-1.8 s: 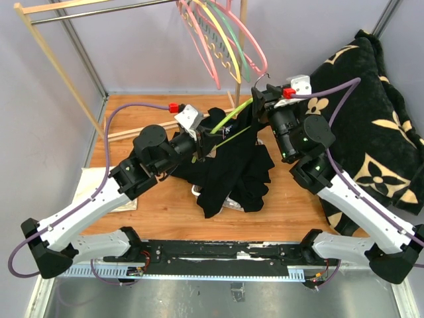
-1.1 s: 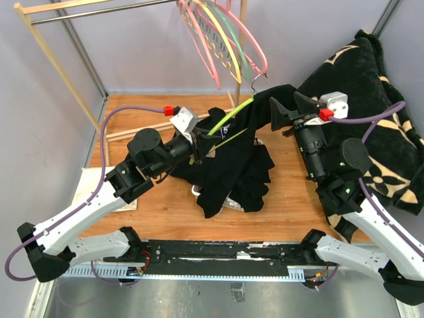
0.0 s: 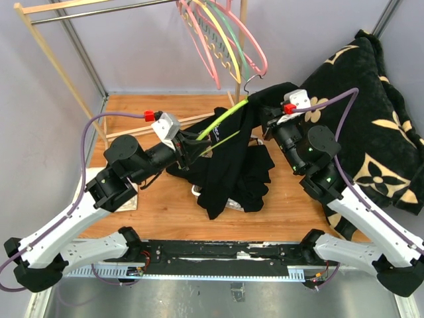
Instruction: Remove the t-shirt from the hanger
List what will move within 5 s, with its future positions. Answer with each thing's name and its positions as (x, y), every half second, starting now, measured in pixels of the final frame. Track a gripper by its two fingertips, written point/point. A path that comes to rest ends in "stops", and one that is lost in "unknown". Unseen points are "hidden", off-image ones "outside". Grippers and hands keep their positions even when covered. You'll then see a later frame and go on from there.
black t-shirt: (233, 146) (235, 146) (238, 141) (249, 131) (262, 111) (275, 107) (267, 117) (253, 136) (239, 156) (231, 167) (229, 169)
lime green hanger: (235, 121) (225, 117) (201, 97) (186, 87) (176, 79) (171, 74) (166, 70) (164, 69) (163, 69) (160, 69) (147, 73)
robot's left gripper: (209, 138)/(211, 141) (195, 139)/(198, 142) (166, 132)/(169, 134) (154, 127)/(157, 129) (146, 122)/(149, 124) (144, 118)/(147, 119) (141, 116)/(145, 117) (134, 114)/(137, 116) (138, 115)/(142, 117) (142, 112)/(146, 113) (127, 118)/(131, 118)
robot's right gripper: (259, 105)/(260, 104) (280, 98)/(281, 98) (298, 93)/(299, 93) (299, 67)/(300, 67) (308, 21)/(309, 20) (325, 12)/(326, 11) (304, 30)/(305, 29) (227, 78)/(227, 78) (249, 121)/(249, 121) (235, 148)/(236, 148) (223, 152)/(224, 151)

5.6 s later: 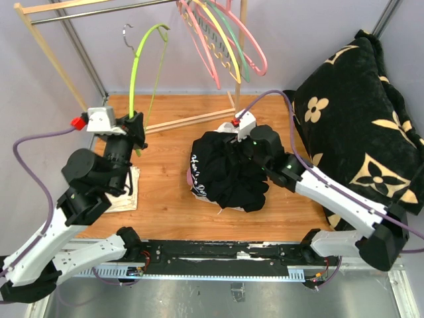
lime green hanger: (144, 74) (159, 60) (150, 41) (145, 39) (140, 38) (141, 39) (144, 41) (139, 44) (144, 44) (143, 45) (146, 46)
robot's left gripper: (139, 111)/(143, 111) (153, 86)/(157, 85) (143, 70)/(147, 70) (141, 64)/(146, 64) (136, 62)/(140, 61) (135, 59)/(139, 58) (133, 71)/(150, 69) (114, 87)/(144, 83) (124, 117)/(150, 116) (129, 126)/(155, 127) (128, 124)/(153, 126)
robot's right gripper: (226, 148)/(241, 139) (244, 143)/(262, 132) (254, 144)/(272, 133) (257, 144)/(277, 132) (257, 144)/(277, 133) (258, 144)/(277, 133) (259, 144)/(280, 133) (264, 144)/(292, 134) (287, 147)/(317, 146) (302, 149)/(332, 153) (303, 149)/(333, 154)

